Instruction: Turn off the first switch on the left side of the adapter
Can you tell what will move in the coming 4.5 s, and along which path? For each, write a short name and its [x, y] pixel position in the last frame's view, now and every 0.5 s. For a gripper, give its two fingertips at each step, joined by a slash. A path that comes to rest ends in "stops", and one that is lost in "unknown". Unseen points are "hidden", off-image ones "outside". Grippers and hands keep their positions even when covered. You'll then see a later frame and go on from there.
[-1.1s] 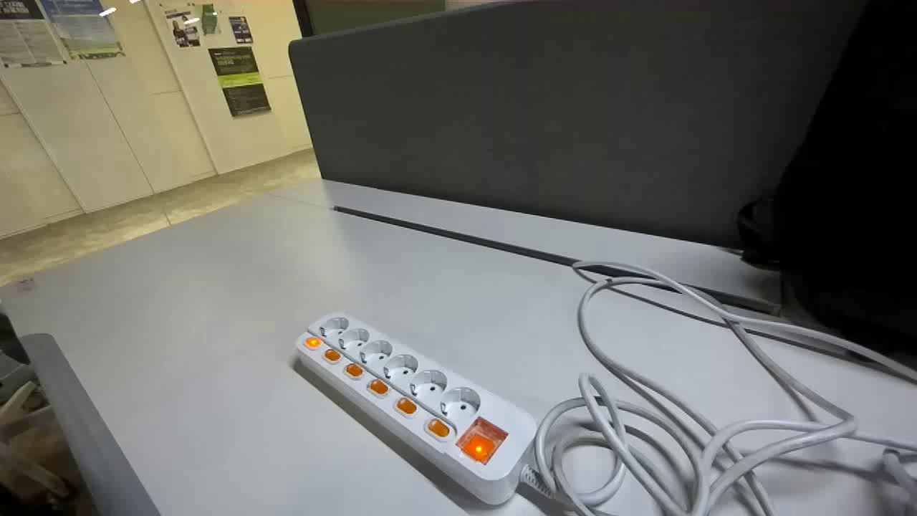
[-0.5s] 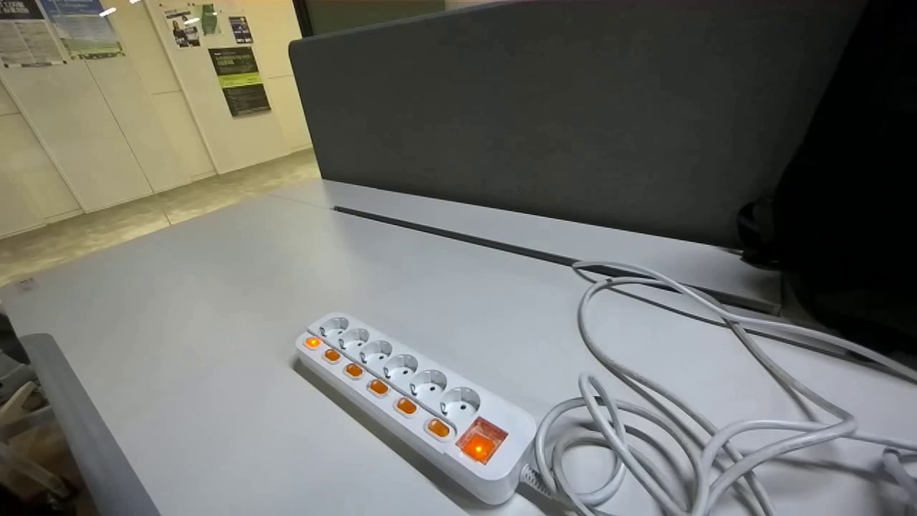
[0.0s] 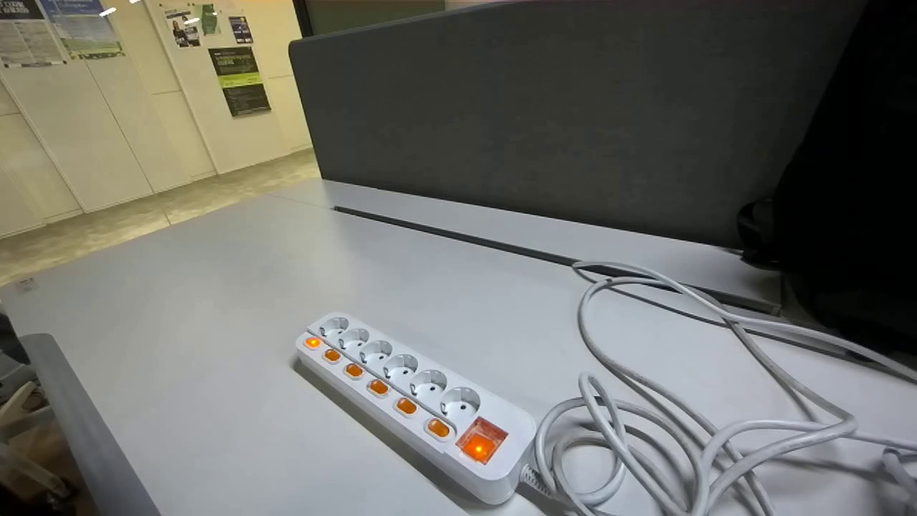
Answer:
black robot gripper: outside [235, 112]/[341, 104] [265, 222]/[341, 220] [298, 279]/[334, 274] [316, 314]/[328, 308] [312, 324]/[323, 318] [305, 345]/[316, 340] [301, 347]/[312, 342] [307, 343]/[316, 339] [313, 341]/[321, 337]

